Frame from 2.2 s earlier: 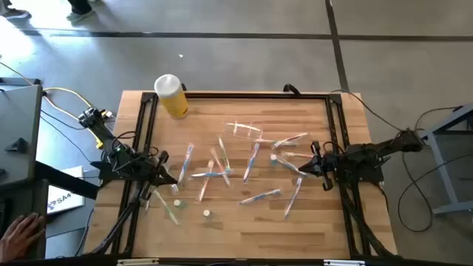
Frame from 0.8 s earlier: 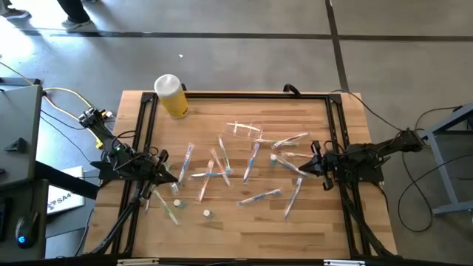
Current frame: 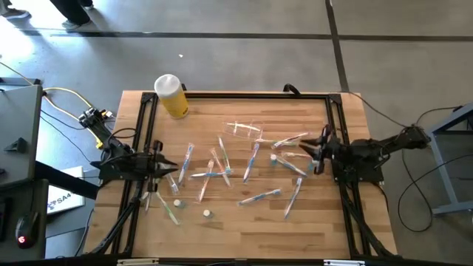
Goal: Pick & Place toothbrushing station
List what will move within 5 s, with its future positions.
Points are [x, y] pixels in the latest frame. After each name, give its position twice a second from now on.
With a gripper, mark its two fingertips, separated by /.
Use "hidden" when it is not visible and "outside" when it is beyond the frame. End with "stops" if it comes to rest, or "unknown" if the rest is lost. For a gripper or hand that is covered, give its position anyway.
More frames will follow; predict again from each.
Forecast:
robot's right gripper: [299, 144]/[300, 140] [306, 147]/[311, 138] [314, 161]/[322, 155] [313, 162]/[320, 157] [313, 163]/[320, 158] [312, 161]/[319, 157] [312, 167]/[318, 162] [314, 162]/[316, 160] [313, 160]/[315, 158] [295, 143]/[297, 141] [269, 126]/[271, 123]

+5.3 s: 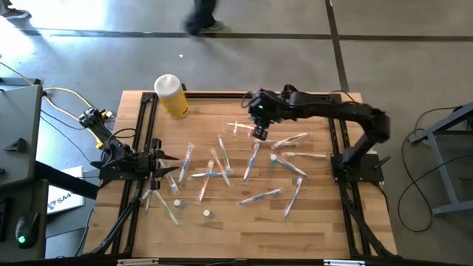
wrapped green toothbrush: [224, 154] [224, 154] [224, 154] [224, 154] [229, 169] [231, 172] stops
robot's right gripper: [253, 120]/[254, 117] [240, 124]/[241, 121] [243, 127]/[244, 124] [241, 131]/[241, 128] [241, 129]/[242, 127] [241, 129]/[242, 126] [240, 131]/[241, 128] [241, 132]/[242, 129] [240, 133]/[241, 130] [239, 136]/[240, 134] [239, 137]/[241, 133]

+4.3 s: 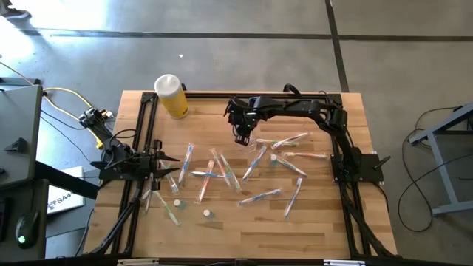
wrapped blue toothbrush: [186, 164] [186, 164] [186, 164] [186, 164] [186, 164] [186, 164] [186, 164] [186, 164] [185, 164] [183, 162] [189, 154]
wrapped pale toothbrush: [169, 177] [169, 177] [169, 177] [169, 177] [169, 177] [169, 177] [169, 177] [169, 177] [168, 176] [163, 168] [156, 158]
robot's left gripper: [180, 162]/[180, 169] [180, 163]/[180, 170] [180, 163]/[180, 170] [180, 163]/[180, 170] [180, 163]/[180, 170] [180, 156]/[181, 163] [182, 158]/[184, 164] [181, 153]/[185, 156] [185, 154]/[189, 157] [185, 154]/[188, 156] [188, 147]/[188, 147]
robot's right gripper: [240, 135]/[241, 132] [239, 137]/[241, 134] [242, 135]/[243, 132] [244, 135]/[246, 129] [244, 127]/[246, 121] [265, 138]/[267, 131] [279, 134]/[282, 128] [281, 133]/[285, 127] [285, 136]/[288, 130] [285, 136]/[288, 130] [294, 124]/[298, 118]

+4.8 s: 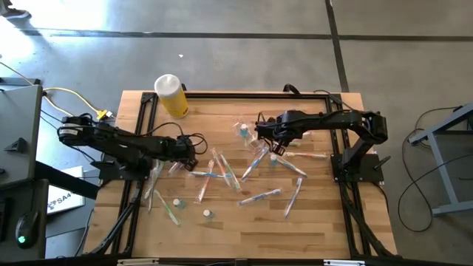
wrapped blue toothbrush: [182, 160] [199, 146] [216, 132] [233, 118] [241, 114] [243, 109] [243, 115] stops
robot's left gripper: [187, 153]/[187, 153] [196, 136]/[196, 136] [219, 123]/[219, 123] [236, 117]/[236, 117] [243, 105]/[243, 105] [245, 107]/[245, 107] [245, 112]/[245, 112] [243, 116]/[243, 116] [243, 116]/[242, 118] [243, 109]/[242, 115] [234, 116]/[234, 121]
robot's right gripper: [286, 134]/[289, 128] [296, 114]/[301, 109] [303, 119]/[309, 114] [300, 120]/[307, 116] [301, 121]/[307, 118] [301, 123]/[308, 119] [301, 123]/[308, 119] [301, 123]/[308, 119] [301, 123]/[308, 119] [301, 123]/[308, 119] [299, 135]/[303, 129]

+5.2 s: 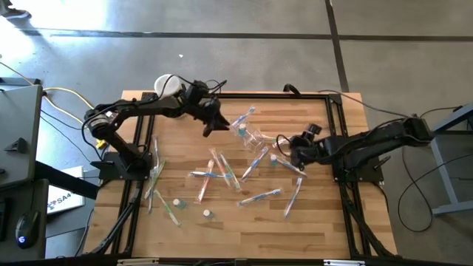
wrapped purple toothbrush: [290, 140] [290, 140] [290, 139] [289, 138] [283, 133] [277, 128] [271, 129] [264, 134] [260, 134] stops
wrapped green toothbrush: [279, 141] [279, 141] [279, 141] [279, 138] [279, 129] [279, 119] [279, 115] stops
robot's left gripper: [230, 127]/[229, 131] [231, 138]/[229, 143] [230, 149]/[228, 153] [230, 158]/[227, 162] [226, 172]/[223, 177] [226, 174]/[222, 179] [228, 173]/[225, 178] [233, 171]/[230, 177] stops
robot's right gripper: [294, 143]/[296, 137] [294, 140]/[296, 134] [297, 139]/[300, 134] [298, 141]/[300, 135] [297, 136]/[297, 135] [292, 129]/[292, 128] [264, 142]/[264, 141] [259, 139]/[259, 138] [257, 134]/[257, 133] stops

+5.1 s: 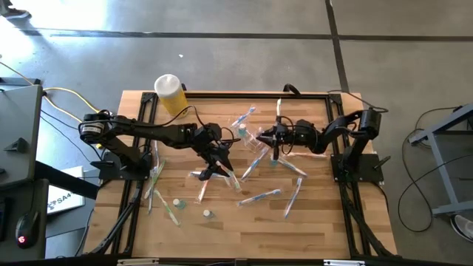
small mouthwash bottle: [273, 160] [273, 160] [273, 160] [273, 160] [273, 160] [273, 160] [273, 160] [270, 157] [265, 155] [254, 146] [251, 126]
robot's right gripper: [256, 138]/[257, 135] [256, 139]/[257, 132] [258, 133]/[259, 124] [272, 145]/[271, 135] [280, 163]/[279, 153] [273, 164]/[274, 154] [269, 161]/[271, 151] [271, 159]/[272, 154] [267, 159]/[267, 155] [252, 145]/[253, 140] [248, 125]/[249, 122]

